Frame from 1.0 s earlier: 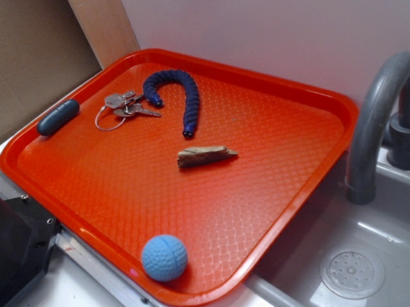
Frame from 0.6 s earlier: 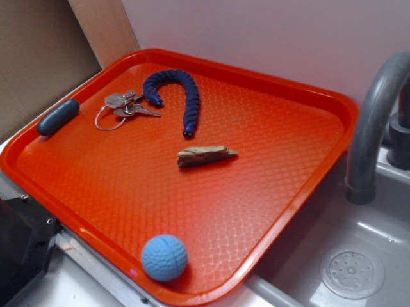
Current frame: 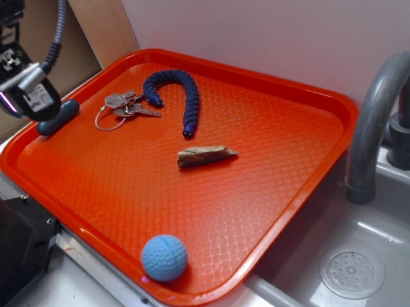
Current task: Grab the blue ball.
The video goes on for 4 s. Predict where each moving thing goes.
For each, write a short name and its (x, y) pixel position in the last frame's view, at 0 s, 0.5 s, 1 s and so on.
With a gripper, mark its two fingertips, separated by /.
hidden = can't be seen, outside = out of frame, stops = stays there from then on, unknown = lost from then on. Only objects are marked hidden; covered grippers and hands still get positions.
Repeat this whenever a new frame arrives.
blue dimpled ball: (165, 258) (165, 258) (165, 258) (165, 258) (165, 258) (166, 258) (165, 256) (148, 229) (91, 106)
robot's right gripper: (37, 112)/(51, 115) (41, 113)/(54, 116) (159, 189)/(181, 211) (169, 227)/(191, 263) (137, 230)/(154, 275) (155, 250)/(163, 297) (171, 258)/(182, 302) (151, 235)/(158, 267) (95, 105)/(114, 118)

